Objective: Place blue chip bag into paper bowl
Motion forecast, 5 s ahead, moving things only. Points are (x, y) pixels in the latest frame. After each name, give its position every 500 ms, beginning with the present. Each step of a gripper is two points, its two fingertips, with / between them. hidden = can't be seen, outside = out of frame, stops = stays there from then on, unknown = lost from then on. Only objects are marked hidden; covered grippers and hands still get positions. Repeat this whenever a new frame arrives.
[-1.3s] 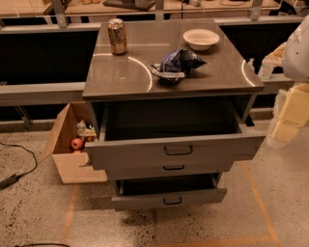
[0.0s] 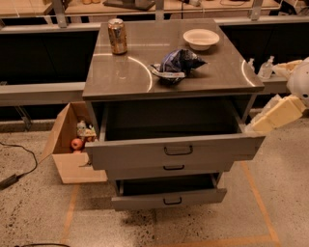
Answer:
blue chip bag: (178, 66) (178, 66) (178, 66) (178, 66) (178, 66) (178, 66) (178, 66) (178, 66) (177, 59) (176, 50) (174, 41)
robot gripper with cream fingers: (247, 130)/(273, 68) (233, 106)/(269, 52) (220, 80)/(262, 40) (214, 81)/(256, 41) (203, 81)/(243, 45) (194, 80)/(232, 49) (188, 77)/(223, 48) (181, 76)/(209, 50) (180, 68)/(202, 46) (181, 57)/(199, 39) (183, 46)/(195, 32)

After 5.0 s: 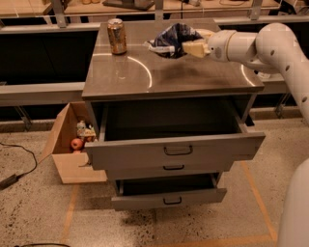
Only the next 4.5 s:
blue chip bag: (174, 41) (177, 28) (180, 16) (181, 17) (184, 18) (188, 20) (192, 21) (196, 22) (199, 25) (200, 28)
robot gripper with cream fingers: (183, 46)/(195, 32) (185, 34)/(197, 22) (187, 21)/(199, 12) (188, 22)/(200, 13) (191, 23)/(203, 14) (194, 23)/(205, 15) (198, 24)/(209, 15) (202, 25)/(212, 16) (203, 26)/(213, 18) (203, 27)/(212, 19)

